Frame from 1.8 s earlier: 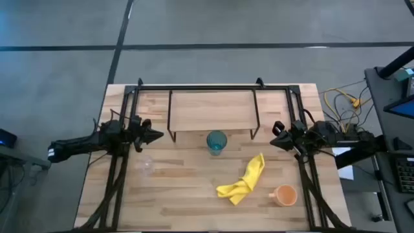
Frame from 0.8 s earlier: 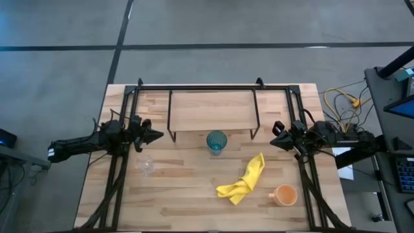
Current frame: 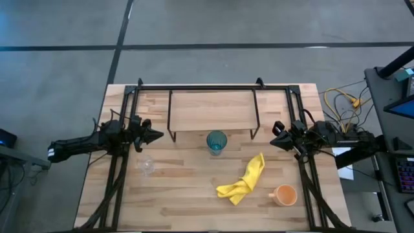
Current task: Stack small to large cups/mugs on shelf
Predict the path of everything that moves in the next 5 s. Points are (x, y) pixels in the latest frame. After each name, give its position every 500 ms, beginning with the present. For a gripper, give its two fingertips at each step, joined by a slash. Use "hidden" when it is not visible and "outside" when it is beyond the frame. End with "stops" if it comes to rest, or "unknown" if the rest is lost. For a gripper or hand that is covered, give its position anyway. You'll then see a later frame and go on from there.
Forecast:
robot's left gripper: (164, 136)/(164, 136) (164, 136)/(164, 136) (164, 136)/(164, 136) (164, 136)/(164, 136) (162, 130)/(162, 130) (150, 126)/(149, 126) (161, 117)/(161, 117) (157, 134)/(157, 134) (143, 142)/(143, 142) (137, 149)/(137, 149) (142, 150)/(144, 153)
robot's right gripper: (271, 143)/(271, 143) (271, 143)/(271, 143) (270, 141)/(270, 141) (269, 140)/(269, 140) (273, 135)/(273, 135) (270, 127)/(270, 127) (269, 108)/(269, 108) (251, 122)/(251, 122) (232, 131)/(232, 131) (224, 132)/(224, 132) (227, 132)/(227, 132)

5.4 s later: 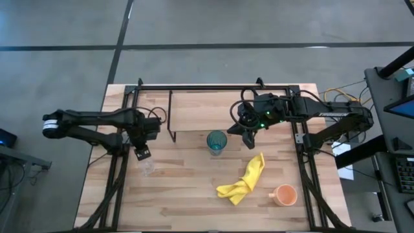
clear glass cup: (146, 166) (148, 164) (150, 162) (165, 146) (181, 125) (184, 118) (183, 116) (182, 115) stops
robot's left gripper: (143, 152)/(144, 155) (144, 153)/(145, 156) (146, 155)/(146, 155) (167, 134)/(167, 134) (179, 113)/(179, 113) (179, 106)/(179, 106) (178, 106)/(178, 106) (179, 104)/(179, 106) (181, 97)/(182, 99) (184, 86)/(185, 89) (177, 81)/(179, 84)
robot's right gripper: (227, 132)/(227, 132) (227, 132)/(227, 132) (228, 132)/(228, 132) (227, 132)/(227, 132) (228, 132)/(228, 132) (230, 133)/(230, 133) (230, 134)/(230, 134) (230, 133)/(230, 133) (230, 133)/(230, 133) (243, 146)/(244, 144) (270, 176)/(274, 174)

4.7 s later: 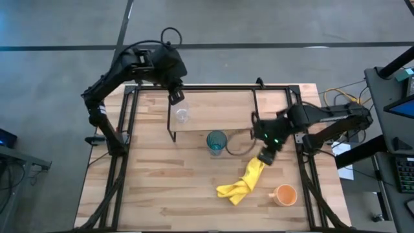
orange mug: (284, 195) (284, 195) (284, 195) (284, 195) (284, 195) (281, 193) (255, 167) (230, 135) (219, 117) (209, 112) (203, 109)
robot's right gripper: (263, 160)/(265, 157) (269, 183)/(273, 182) (274, 193)/(278, 194) (275, 197)/(279, 197) (276, 195)/(280, 195) (274, 193)/(274, 193) (255, 177)/(255, 177) (239, 131)/(239, 131) (228, 120)/(228, 120) (218, 118)/(218, 118) (214, 117)/(214, 116)

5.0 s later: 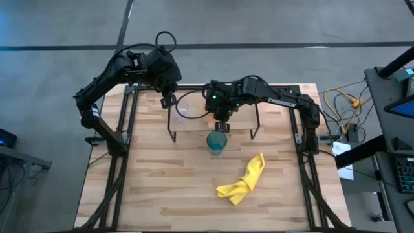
robot's left gripper: (177, 87)/(178, 89) (177, 86)/(178, 89) (180, 86)/(181, 88) (188, 92)/(188, 92) (201, 100)/(201, 100) (205, 105)/(205, 105) (210, 107)/(210, 107) (215, 104)/(215, 104) (215, 104)/(215, 104) (213, 106)/(213, 106) (218, 104)/(218, 104)
robot's right gripper: (214, 117)/(214, 116) (219, 115)/(220, 111) (212, 122)/(212, 118) (220, 113)/(220, 113) (225, 109)/(225, 109) (225, 109)/(225, 109) (225, 109)/(225, 109) (225, 109)/(225, 109) (227, 110)/(227, 110) stops

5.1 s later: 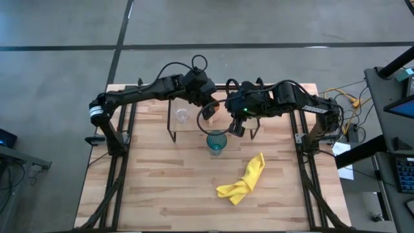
teal tumbler: (217, 142) (217, 142) (217, 142) (217, 142) hidden (232, 136) (238, 113) (243, 108) (247, 107) stops
robot's left gripper: (218, 104)/(218, 104) (221, 97)/(221, 97) (215, 81)/(215, 81) (187, 57)/(187, 57) (173, 53)/(173, 53) (179, 55)/(179, 55) (183, 55)/(183, 55) (186, 58)/(186, 58) stops
robot's right gripper: (228, 110)/(228, 110) (226, 129)/(226, 129) (222, 147)/(222, 142) (219, 152)/(219, 148) (225, 149)/(225, 149) (242, 142)/(242, 142) (246, 119)/(246, 119) (254, 109)/(254, 109) (254, 111)/(254, 111) (254, 109)/(254, 109) (253, 108)/(254, 106)

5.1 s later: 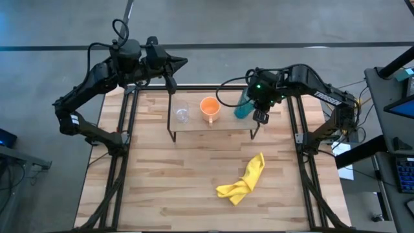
robot's left gripper: (187, 60)/(187, 60) (187, 60)/(187, 60) (187, 60)/(187, 60) (187, 59)/(187, 59) (187, 59)/(187, 59) (173, 61)/(173, 61) (141, 81)/(141, 81) (112, 90)/(112, 90) (126, 115)/(126, 115) (137, 122)/(137, 122) (145, 124)/(145, 124)
robot's right gripper: (254, 107)/(254, 104) (250, 105)/(251, 102) (246, 108)/(246, 105) (238, 105)/(239, 102) (237, 97)/(238, 94) (261, 92)/(261, 90) (283, 90)/(283, 90) (289, 93)/(289, 93) (286, 117)/(286, 117) (274, 131)/(274, 131) (273, 139)/(273, 139)

